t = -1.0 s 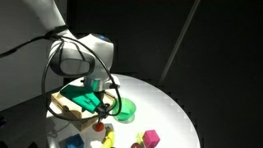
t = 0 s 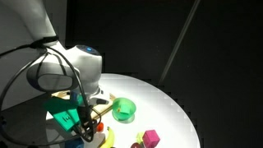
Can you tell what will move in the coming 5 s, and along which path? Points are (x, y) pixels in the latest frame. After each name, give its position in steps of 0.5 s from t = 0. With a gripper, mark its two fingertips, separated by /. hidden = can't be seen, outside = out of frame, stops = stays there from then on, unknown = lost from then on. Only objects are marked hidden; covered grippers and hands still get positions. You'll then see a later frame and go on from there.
blue cube: (75, 143) hidden hidden hidden hidden (72, 145) (79, 128) (89, 112) (97, 105) (99, 100) (97, 95)
gripper: (87, 137)/(75, 124) (85, 142)/(74, 128) outside/(72, 135) outside/(72, 141) outside/(72, 142) (78, 145)/(72, 136) (84, 128)/(77, 120) (93, 114)/(87, 107) (101, 107)/(95, 101) (105, 101)/(99, 96) (101, 96)/(96, 92)

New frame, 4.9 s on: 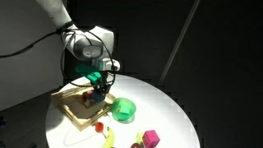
blue cube: (97, 96) (94, 92) (92, 91) stops
gripper: (103, 97)/(97, 93) (99, 93)/(93, 89) (97, 92)/(91, 88) (96, 91)/(91, 87) (96, 92)/(90, 88) (95, 94)/(89, 90) (97, 94)/(87, 88) (97, 93)/(87, 86) (96, 92)/(86, 85) (91, 95)/(81, 86) (84, 97)/(73, 87)

